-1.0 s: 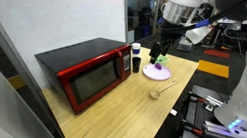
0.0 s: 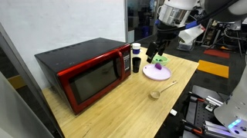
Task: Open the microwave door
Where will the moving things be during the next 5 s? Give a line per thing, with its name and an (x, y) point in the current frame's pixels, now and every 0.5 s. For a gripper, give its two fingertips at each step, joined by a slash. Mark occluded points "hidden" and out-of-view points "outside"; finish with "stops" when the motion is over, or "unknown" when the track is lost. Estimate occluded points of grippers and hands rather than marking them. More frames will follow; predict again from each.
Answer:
red microwave door: (95, 79) (95, 79) (95, 79) (95, 79) (95, 79) (95, 79) (95, 79) (96, 80) (99, 82) stops
black robot gripper: (149, 62)/(160, 55) (130, 65)/(141, 60) (117, 60)/(129, 56) (115, 61)/(127, 56) (114, 61)/(125, 57) (117, 60)/(123, 57) (119, 59)/(123, 57) (121, 59)/(124, 57) (128, 62)/(132, 60) (129, 57)/(138, 53) (129, 44)/(148, 38)

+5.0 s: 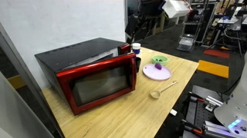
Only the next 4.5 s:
red microwave door: (100, 83) (100, 83) (100, 83) (100, 83) (101, 84) (102, 86) (105, 89) (106, 93) (107, 98) (108, 102)
black robot gripper: (129, 44)/(148, 38) (123, 43)/(139, 39) (120, 49)/(132, 46) (119, 55)/(131, 51) (120, 59)/(132, 55) (121, 63)/(133, 59) (121, 68)/(134, 63) (121, 73)/(135, 67) (122, 77)/(135, 69) (123, 81)/(136, 72)

